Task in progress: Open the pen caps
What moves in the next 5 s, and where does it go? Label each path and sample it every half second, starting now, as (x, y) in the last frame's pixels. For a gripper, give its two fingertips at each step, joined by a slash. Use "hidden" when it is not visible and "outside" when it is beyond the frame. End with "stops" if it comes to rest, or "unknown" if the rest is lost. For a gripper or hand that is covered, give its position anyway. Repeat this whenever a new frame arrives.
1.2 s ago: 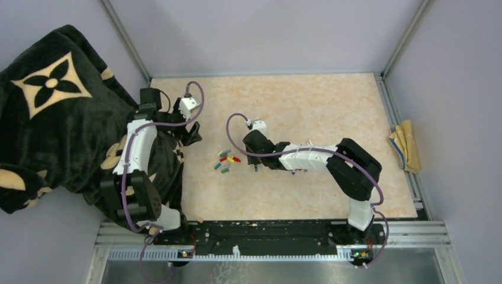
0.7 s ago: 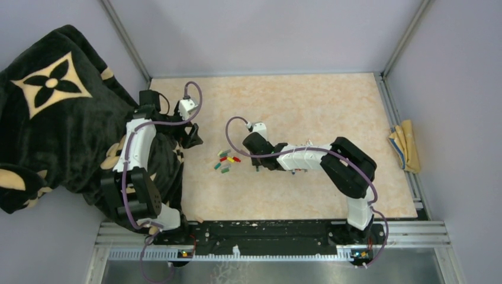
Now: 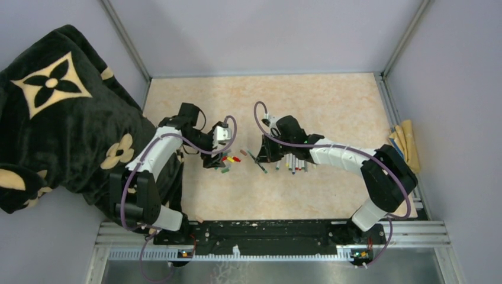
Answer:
dark green pen: (257, 162) (250, 171) (248, 170) (249, 169) (259, 169) (272, 170) (274, 158) stops
robot's left gripper: (225, 144)/(224, 165) (234, 150)/(230, 171) (235, 163)/(233, 167) (235, 163)/(234, 166) (237, 160)/(236, 163) (219, 154)/(219, 156) (222, 164)/(222, 166) (223, 163)/(222, 167) (224, 155)/(225, 166) (211, 121)/(219, 139) (197, 131)/(212, 139)
robot's right gripper: (257, 160)/(257, 160) (248, 171)/(248, 171) (245, 169)/(245, 169) (241, 173)/(243, 173) (245, 169)/(245, 169) (265, 173)/(265, 173) (270, 154)/(270, 154) (272, 154)/(273, 154) (272, 153)/(276, 154) (272, 136)/(293, 138) (338, 137)/(360, 147)

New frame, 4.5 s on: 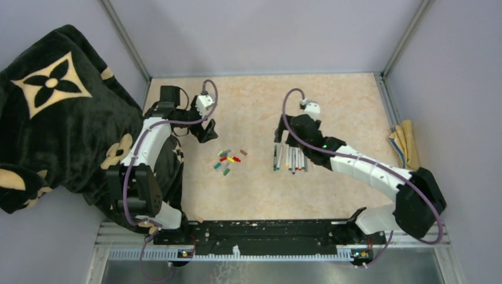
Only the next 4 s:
robot's left gripper: (208, 120)/(218, 137) (196, 132)/(212, 139) (197, 135)/(214, 141) (195, 136)/(213, 143) (192, 140)/(211, 148) (190, 128)/(209, 134) stops
robot's right gripper: (276, 133)/(297, 136) (341, 140)/(363, 150) (359, 139)/(380, 151) (358, 136)/(379, 147) (347, 137)/(369, 144) (344, 133)/(366, 138) stops

